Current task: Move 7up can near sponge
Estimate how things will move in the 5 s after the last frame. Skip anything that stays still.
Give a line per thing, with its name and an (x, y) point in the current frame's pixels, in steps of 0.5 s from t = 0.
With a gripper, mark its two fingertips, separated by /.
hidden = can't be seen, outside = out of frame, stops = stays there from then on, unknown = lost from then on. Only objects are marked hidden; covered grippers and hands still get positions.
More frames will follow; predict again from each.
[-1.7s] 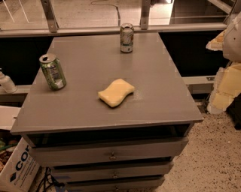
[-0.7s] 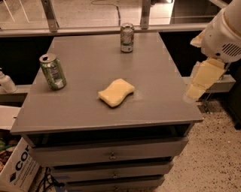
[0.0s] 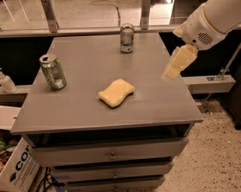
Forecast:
robot gripper: (165, 79)/(174, 33) (153, 72)/(163, 31) (142, 66)/(153, 31) (131, 61)/(144, 30) (119, 56)/(134, 29) (116, 53)/(130, 29) (114, 52)/(127, 29) (113, 51)/(125, 29) (111, 50)/(123, 30) (114, 45)/(121, 32) (118, 38)/(120, 32)

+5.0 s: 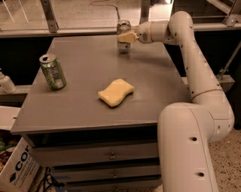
white 7up can: (124, 35) (128, 31) (131, 26) (137, 30) (138, 33) (139, 38) (146, 44) (149, 52) (145, 61) (140, 67) (139, 69)
robot gripper: (118, 38)/(120, 32) (121, 34)/(124, 27) (125, 29)/(127, 23) (130, 33)/(132, 26) (131, 37)/(132, 30) (133, 41)/(135, 34) (140, 47)/(141, 39) (142, 56)/(144, 48) (138, 64)/(140, 56) (134, 71)/(136, 63) (133, 73)/(134, 65)

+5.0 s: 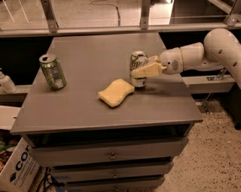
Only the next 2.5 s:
robot gripper: (133, 73)/(134, 65) (132, 75)/(134, 66) (134, 79)/(134, 65) (140, 86)/(137, 61) (150, 87)/(143, 56) (164, 77)/(155, 45)

